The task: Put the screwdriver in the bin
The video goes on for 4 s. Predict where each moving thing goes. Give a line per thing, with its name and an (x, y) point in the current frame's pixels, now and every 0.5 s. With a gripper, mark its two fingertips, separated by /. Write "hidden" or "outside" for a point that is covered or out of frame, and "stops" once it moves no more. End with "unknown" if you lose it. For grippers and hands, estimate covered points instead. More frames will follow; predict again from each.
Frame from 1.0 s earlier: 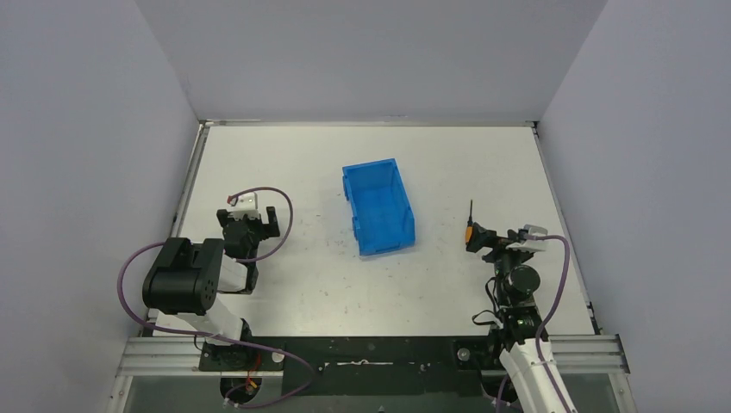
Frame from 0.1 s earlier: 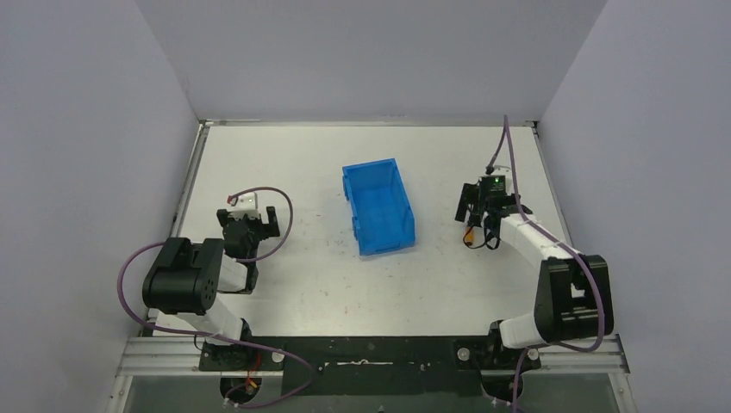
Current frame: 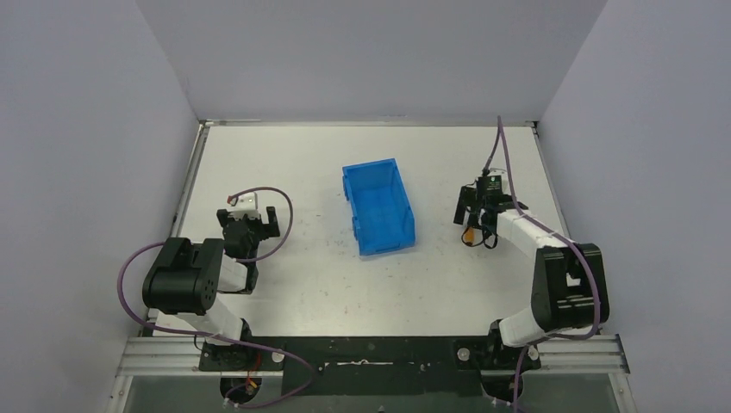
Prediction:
orange-handled screwdriver: (469, 224) (469, 224) (471, 193) (398, 173) (382, 207) (378, 217) stops
right gripper: (458, 222)/(487, 227) (466, 229)/(475, 230) (465, 202)/(475, 203) (398, 193)/(408, 193) (381, 218)/(391, 215) (371, 225)/(391, 217) (376, 213)/(406, 207) (405, 202)/(437, 203) (444, 219)/(475, 224)

